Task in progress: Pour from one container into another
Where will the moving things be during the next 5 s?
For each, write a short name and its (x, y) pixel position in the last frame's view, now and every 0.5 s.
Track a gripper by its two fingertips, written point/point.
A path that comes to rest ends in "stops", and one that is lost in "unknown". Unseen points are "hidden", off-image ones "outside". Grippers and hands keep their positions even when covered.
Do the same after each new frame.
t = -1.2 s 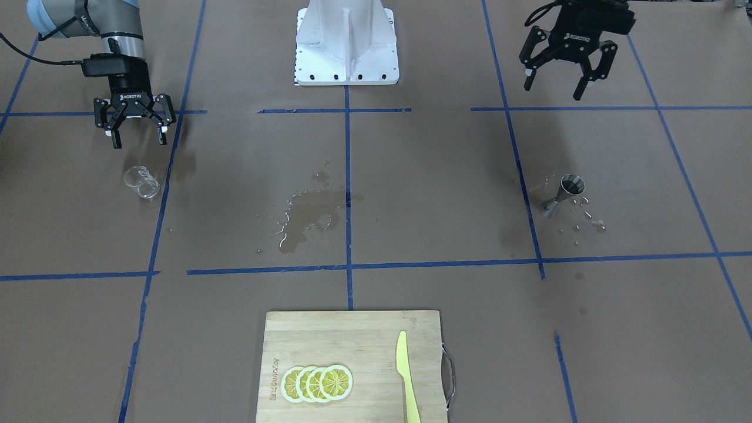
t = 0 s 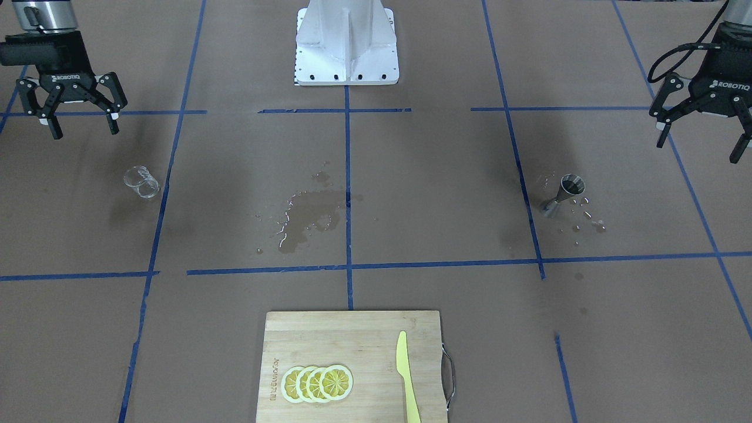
robot's left gripper: (728, 160)/(660, 146) outside/(690, 164) outside/(748, 206) outside outside outside outside outside stops
robot's right gripper: (119, 134)/(67, 138) (57, 134)/outside outside outside outside outside outside outside outside outside outside

